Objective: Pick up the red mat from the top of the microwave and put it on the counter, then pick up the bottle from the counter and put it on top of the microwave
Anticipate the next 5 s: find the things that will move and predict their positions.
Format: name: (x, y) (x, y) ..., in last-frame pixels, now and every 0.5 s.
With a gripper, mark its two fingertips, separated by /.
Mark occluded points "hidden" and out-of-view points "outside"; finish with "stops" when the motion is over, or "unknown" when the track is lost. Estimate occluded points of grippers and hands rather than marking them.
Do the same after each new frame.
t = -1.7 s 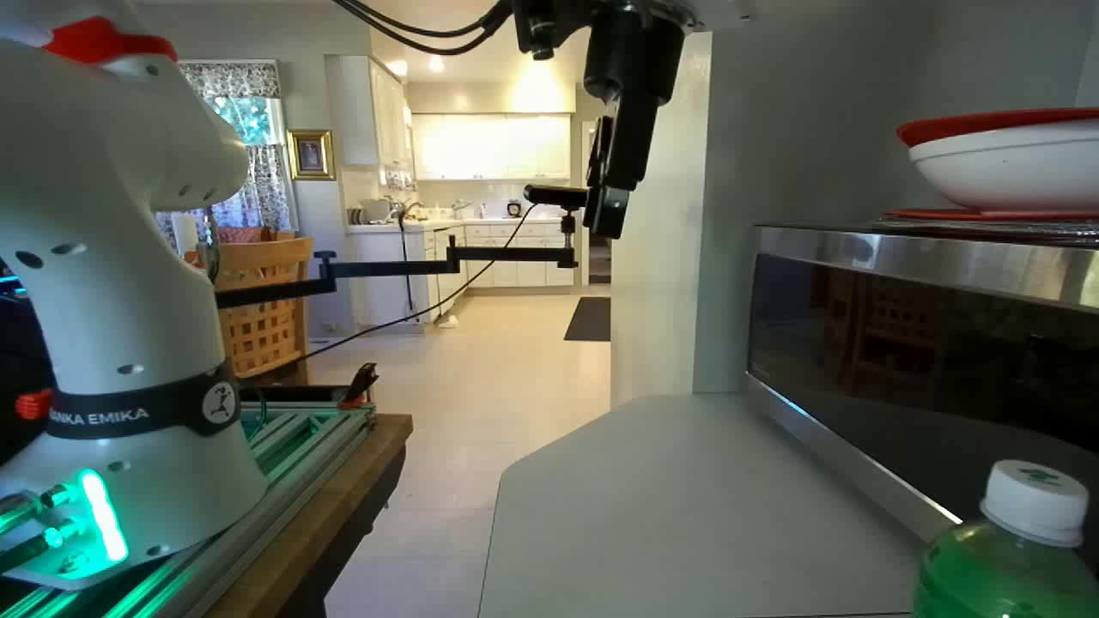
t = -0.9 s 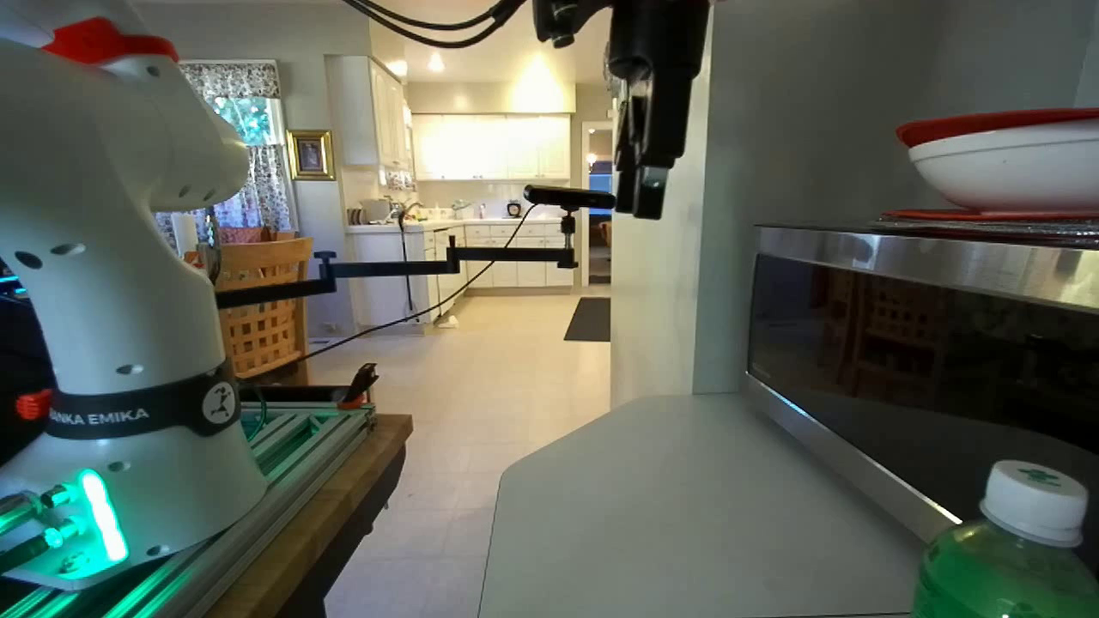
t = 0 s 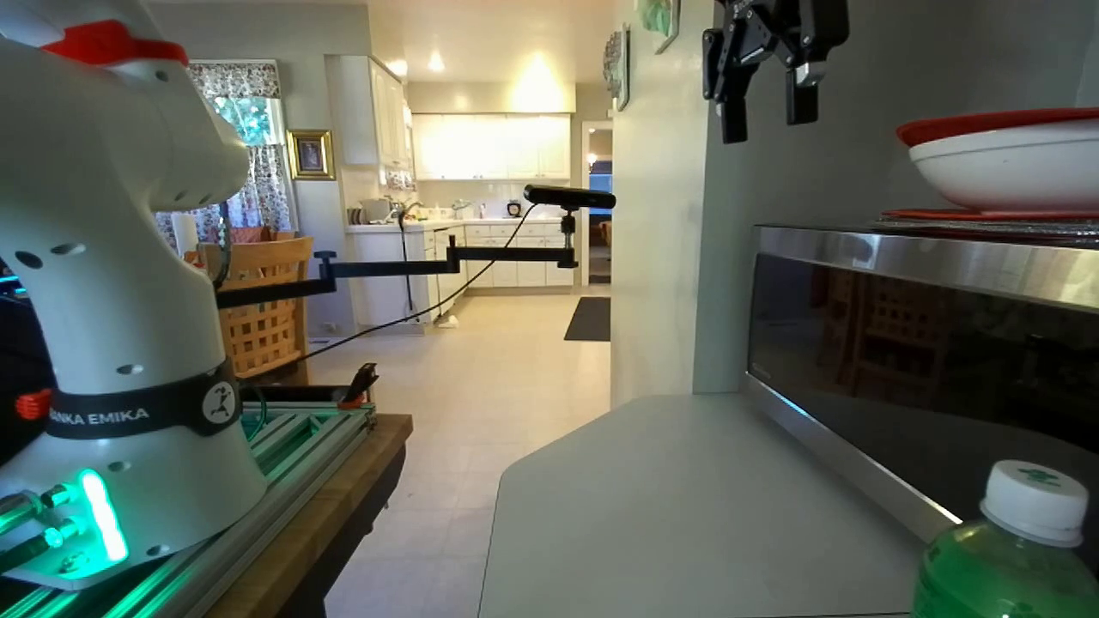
red round mat: (1017, 125) (1017, 125) (1017, 125) (1017, 125) (1017, 125) (1017, 125) (1017, 125) (1020, 120) (1012, 104) (989, 88) (948, 97)
gripper: (804, 123)/(739, 143) (898, 92)/(790, 152) (960, 80)/(844, 149) (979, 76)/(861, 150) (982, 74)/(866, 148) (997, 92)/(887, 166) (986, 111)/(937, 146) (967, 123)/(963, 126) (962, 70)/(958, 73) (893, 46)/(889, 50) (815, 45)/(812, 48)

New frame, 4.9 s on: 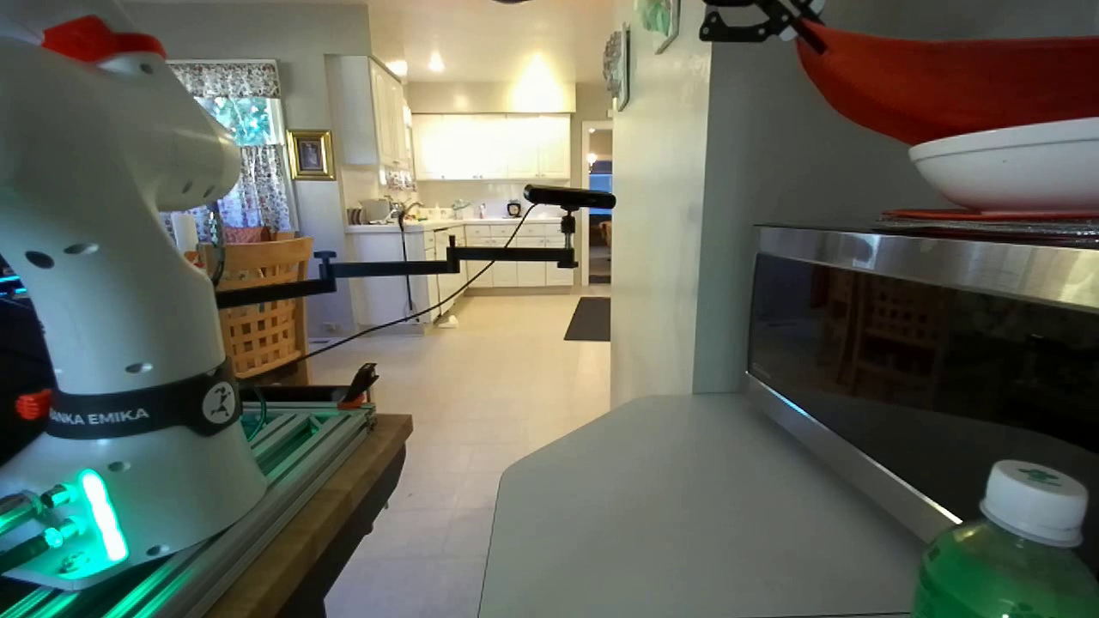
red round mat: (962, 89) (859, 147) (755, 205) (595, 254) (718, 323) (709, 382) (742, 443) (740, 522) (735, 549) stops
gripper: (829, 44)/(826, 47) (730, 31)/(727, 34) (640, 67)/(637, 69) (629, 100)/(625, 101) (689, 177)/(686, 178) (707, 237)/(703, 237) (733, 278)/(729, 278) (761, 269)/(702, 275) (746, 230)/(649, 235) (794, 79)/(680, 111) (910, 62)/(758, 110)

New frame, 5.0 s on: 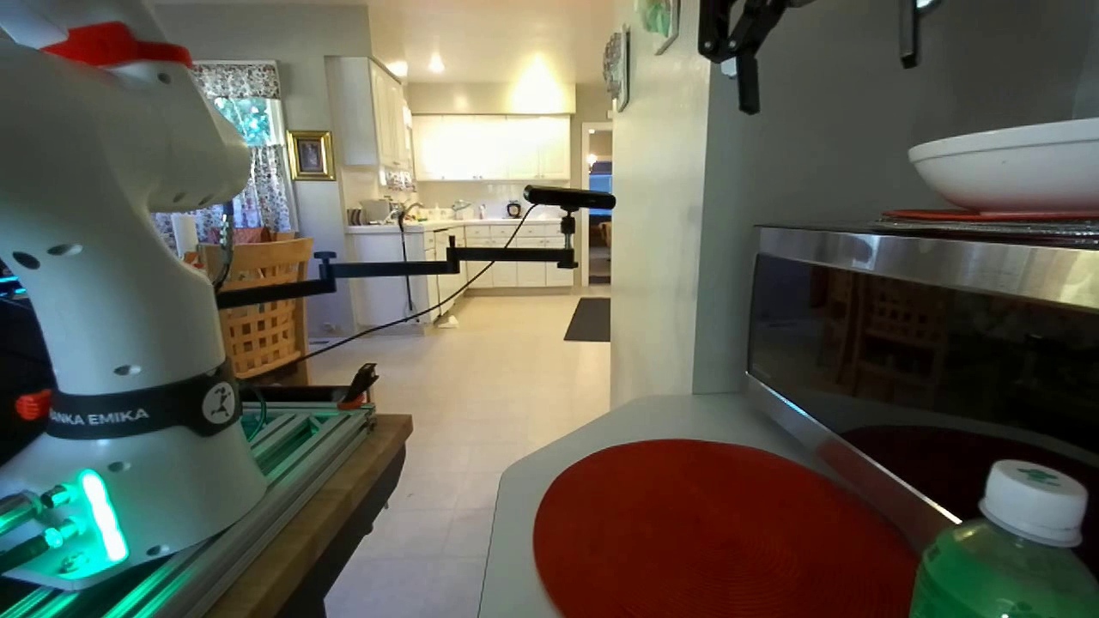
green tea bottle: (1013, 587) (1013, 587) (1013, 587) (1013, 587) (1013, 587) (1013, 587) (1012, 587) (1007, 584) (1001, 581) (936, 503) (813, 325)
gripper: (910, 62)/(758, 110) (967, 160)/(806, 183) (963, 182)/(807, 202) (1013, 296)/(855, 286) (1074, 361)/(892, 330) outside/(920, 372) outside/(924, 423) (1067, 533)/(946, 472) (1034, 519)/(964, 483) (979, 381)/(919, 365) (831, 156)/(786, 168)

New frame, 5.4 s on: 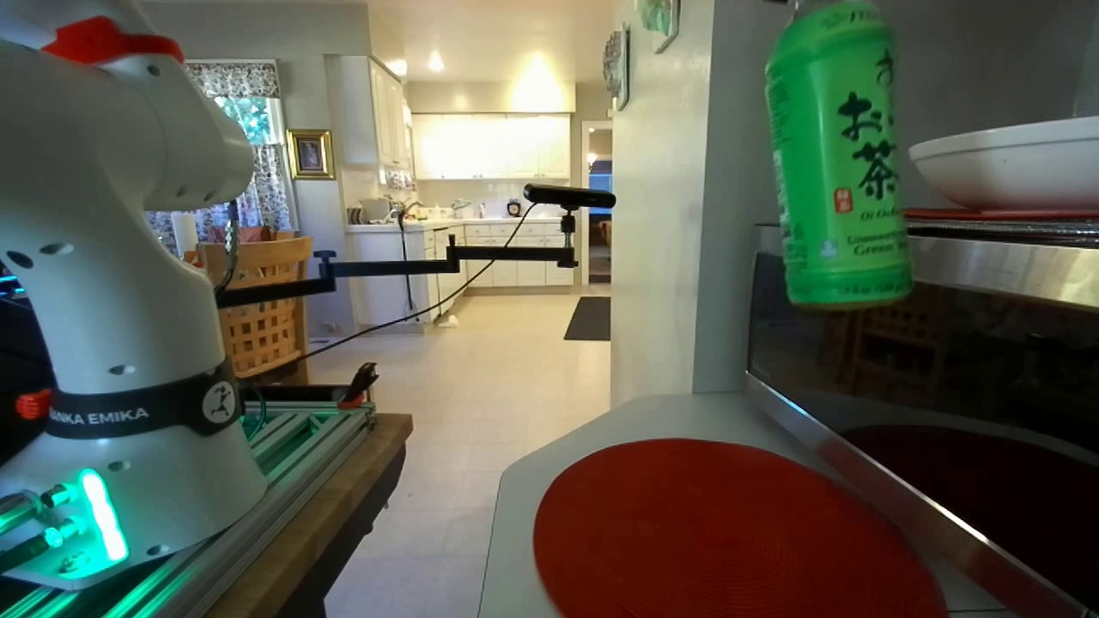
green tea bottle: (838, 144) (912, 48) (943, 39) (982, 20) (983, 15) (1019, 18) (1037, 32) (1050, 51) (1057, 57) (1062, 60) (1069, 62)

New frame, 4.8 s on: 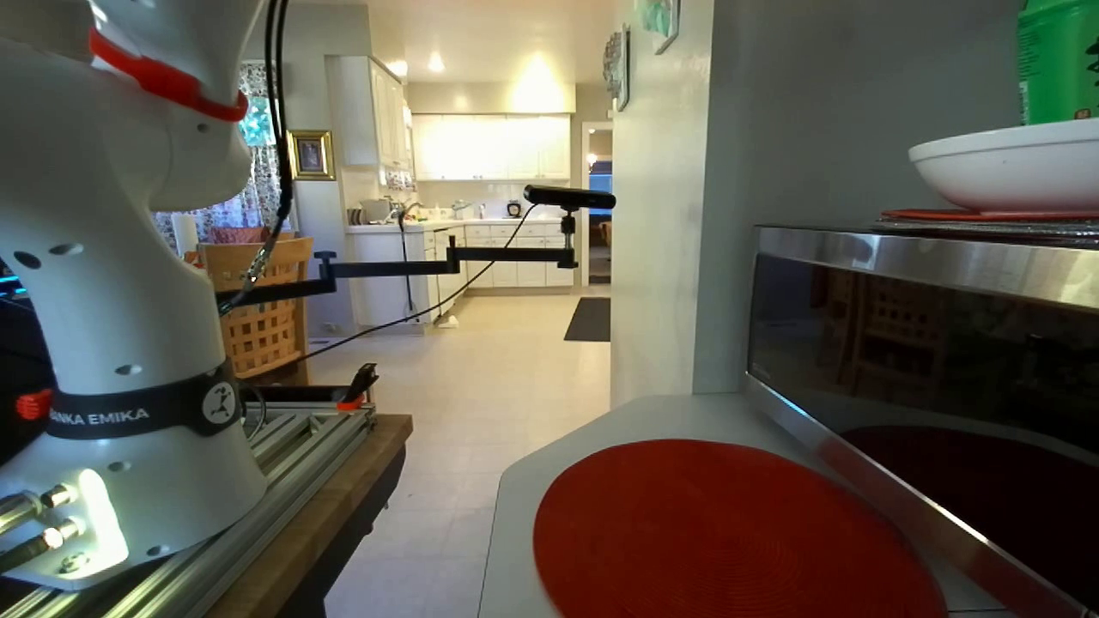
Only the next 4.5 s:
green tea bottle: (1065, 62) (1074, 63) (1081, 64) (1084, 64) (1074, 76) (1056, 99) (1038, 122) stops
gripper: outside outside outside outside outside outside outside outside outside/(903, 35) (978, 100)/(851, 128)

